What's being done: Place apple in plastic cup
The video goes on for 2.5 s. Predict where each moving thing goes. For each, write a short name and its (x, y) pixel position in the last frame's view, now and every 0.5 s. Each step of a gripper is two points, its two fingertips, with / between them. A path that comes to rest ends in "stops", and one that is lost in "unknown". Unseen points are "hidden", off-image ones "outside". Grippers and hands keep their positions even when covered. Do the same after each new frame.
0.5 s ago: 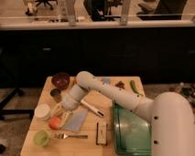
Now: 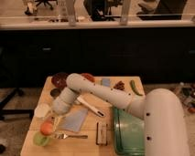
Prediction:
red apple: (47, 128) (39, 133) (36, 134) stops
robot gripper: (42, 123)/(53, 131) (34, 128)/(45, 136) (30, 130)/(42, 138) (31, 131)/(44, 138) stops

